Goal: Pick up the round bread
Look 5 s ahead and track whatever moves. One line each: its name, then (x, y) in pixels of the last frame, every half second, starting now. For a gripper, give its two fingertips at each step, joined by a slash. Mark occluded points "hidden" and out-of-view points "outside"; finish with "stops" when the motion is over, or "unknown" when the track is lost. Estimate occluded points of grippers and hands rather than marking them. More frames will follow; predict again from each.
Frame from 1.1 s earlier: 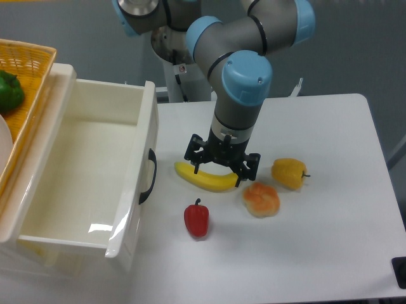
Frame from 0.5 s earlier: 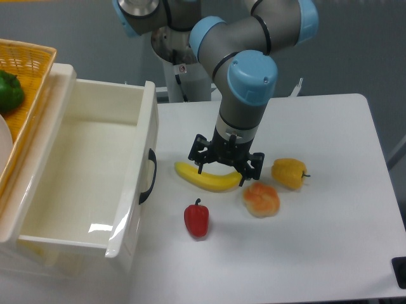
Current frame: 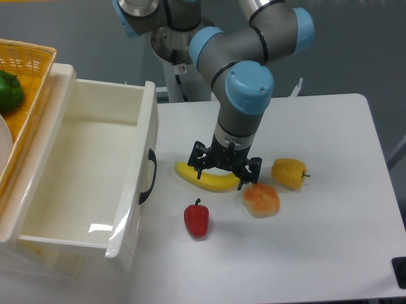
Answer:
round bread: (261, 199) (261, 199) (261, 199) (261, 199) (261, 199) (261, 199) (262, 201) (262, 202) (260, 202) (252, 201) (245, 200)
gripper: (239, 186)/(202, 176) (242, 193)/(207, 184) (249, 196)/(216, 188) (266, 198)/(234, 190) (278, 203)/(246, 195) (279, 206)/(247, 198) (278, 206)/(246, 198) (270, 206)/(254, 202) (265, 207)/(264, 206) (270, 204)/(269, 203) (248, 201)/(247, 200)

